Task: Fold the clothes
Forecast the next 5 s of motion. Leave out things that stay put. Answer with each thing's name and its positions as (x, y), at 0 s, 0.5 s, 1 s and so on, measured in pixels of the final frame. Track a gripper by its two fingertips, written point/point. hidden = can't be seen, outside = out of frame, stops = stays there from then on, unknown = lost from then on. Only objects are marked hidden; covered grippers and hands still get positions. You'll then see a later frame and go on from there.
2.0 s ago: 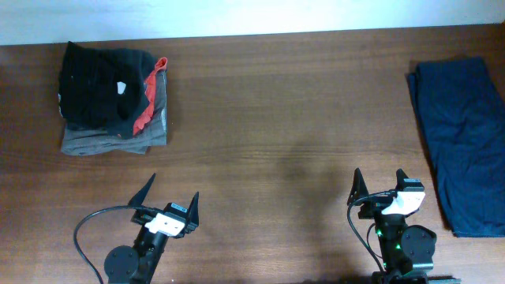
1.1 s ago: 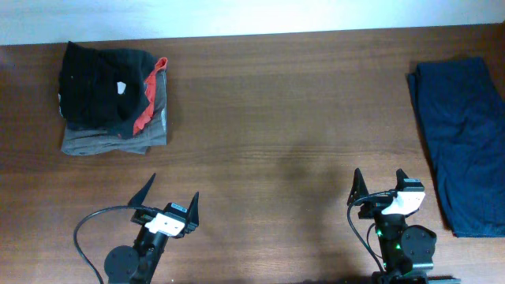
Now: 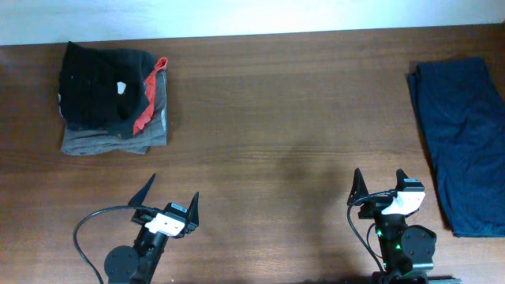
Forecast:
robot's right gripper: (358, 170)/(398, 171) (358, 170)/(398, 171) (358, 170)/(398, 171) (358, 170)/(398, 171) (358, 170)/(397, 171) (358, 170)/(397, 171) (358, 170)/(398, 171) (358, 170)/(397, 171) (358, 170)/(397, 171) (358, 170)/(398, 171) (341, 174)/(377, 165)

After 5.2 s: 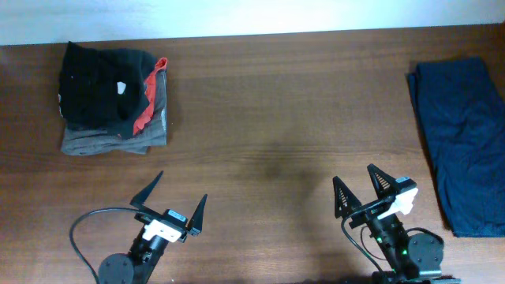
navy blue shorts: (468, 148) (468, 148) (468, 148) (468, 148) (459, 147) (396, 137) (340, 129) (327, 129) (327, 129) (325, 131) (320, 142)
robot's left gripper: (163, 172)/(204, 193) (147, 142)/(191, 158) (156, 94)/(195, 105) (166, 75)/(202, 90) (165, 87)/(201, 100) (152, 88)/(190, 99) (147, 89)/(187, 99) (186, 103)/(218, 111) (213, 118)/(240, 114) (240, 145)/(240, 145) (221, 157)/(243, 149)
robot's right gripper: (336, 177)/(369, 166) (337, 142)/(372, 144) (359, 92)/(394, 102) (429, 92)/(448, 106) (421, 119)/(425, 121) (331, 124)/(331, 124) (276, 147)/(284, 138) (362, 124)/(369, 128) (326, 149)/(332, 151) (330, 151)/(335, 153) (351, 140)/(357, 143)

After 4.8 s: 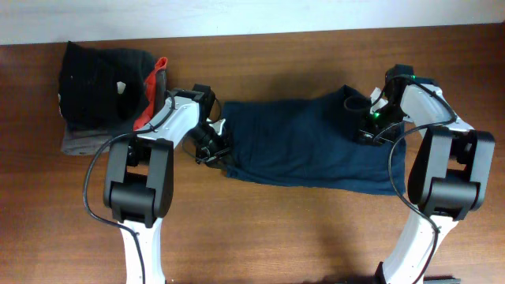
navy blue shorts: (320, 142) (319, 142) (322, 143) (331, 143) (306, 142) (260, 140) (255, 134) (251, 128) (222, 125) (247, 102) (254, 109)
robot's left gripper: (231, 169)/(239, 166) (206, 138)/(234, 128) (240, 142)/(257, 136) (256, 150)/(269, 142) (274, 156)/(274, 156) (200, 128)/(202, 127) (236, 95)/(239, 95) (224, 121)/(226, 121) (177, 115)/(179, 115) (224, 98)/(226, 98) (203, 104)/(205, 104)
robot's right gripper: (352, 140)/(358, 142) (349, 140)/(355, 142) (335, 142)/(340, 144) (336, 144)/(340, 145) (337, 147)/(340, 148) (373, 122)/(374, 123) (374, 121)/(375, 121) (374, 121)/(375, 121) (377, 124)/(378, 124) (373, 112)/(374, 113) (314, 121)/(314, 121)

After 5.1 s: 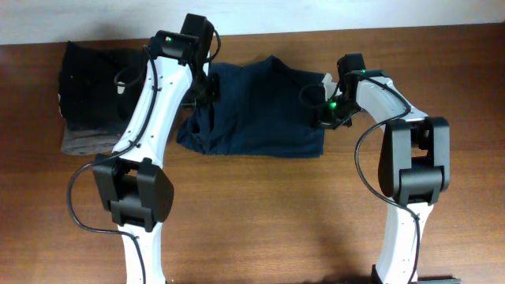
navy blue shorts: (256, 110) (250, 127) (256, 129) (274, 130) (286, 131) (280, 131) (264, 126) (256, 115) (251, 112) (248, 112) (242, 116)
robot's left gripper: (203, 104)/(205, 104) (196, 102)/(199, 102) (172, 109)/(198, 106) (180, 144)/(209, 140) (207, 152)/(233, 140) (224, 168)/(225, 167) (186, 125)/(188, 125) (202, 127)/(204, 127) (195, 127)/(196, 127) (188, 126)/(190, 125) (176, 122)/(178, 121)
robot's right gripper: (313, 126)/(313, 126) (313, 170)/(313, 170) (333, 168)/(333, 168) (353, 166)/(353, 166) (362, 165)/(362, 165) (363, 165)/(363, 165) (352, 169)/(352, 169) (322, 117)/(322, 117) (340, 97)/(342, 97) (306, 110)/(307, 110) (312, 153)/(313, 153)

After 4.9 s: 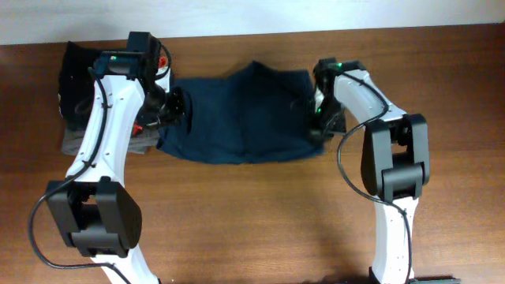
navy blue shorts: (243, 116) (236, 114) (230, 112) (231, 113) (255, 115) (262, 120) (264, 121) (260, 116) (268, 118) (288, 125) (299, 128)
robot's left gripper: (177, 122)/(179, 122) (170, 107)/(172, 107) (170, 107)/(172, 107) (175, 106)/(177, 105) (228, 95)/(231, 95) (263, 105)/(275, 107) (259, 113)/(276, 116) (198, 118)/(220, 118) (201, 120)/(224, 121) (214, 143)/(235, 142) (234, 117)/(249, 117)
robot's right gripper: (314, 145)/(314, 145) (295, 165)/(295, 165) (292, 100)/(293, 100) (293, 128)/(293, 128) (296, 138)/(296, 138) (298, 143)/(299, 143) (342, 128)/(346, 129) (275, 131)/(290, 130) (296, 145)/(296, 145) (322, 146)/(323, 146) (335, 122)/(340, 123)

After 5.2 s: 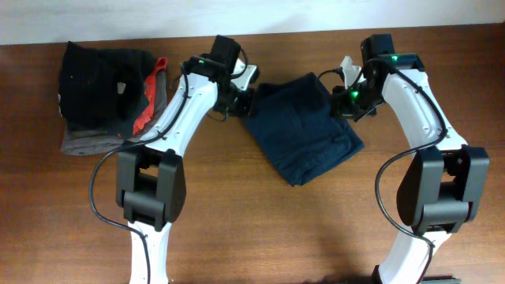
navy blue shorts: (302, 129) (304, 129) (317, 134) (318, 139) (320, 142) (322, 142) (326, 145) (324, 151) (321, 145) (317, 134) (314, 132)
robot's left gripper: (250, 111)/(257, 112) (262, 124)/(264, 124) (255, 124)/(259, 125) (248, 134)/(256, 135) (268, 128)/(276, 128) (284, 151)/(292, 152) (265, 134)/(276, 135) (271, 148)/(277, 148) (287, 167)/(287, 167) (263, 128)/(263, 128) (239, 83)/(242, 82)
robot's right gripper: (330, 113)/(332, 113) (328, 133)/(328, 133) (332, 143)/(332, 143) (309, 180)/(309, 180) (324, 112)/(324, 112) (329, 106)/(329, 106) (353, 140)/(354, 140) (342, 139)/(342, 139) (341, 130)/(342, 130) (344, 118)/(345, 118) (327, 140)/(327, 140)

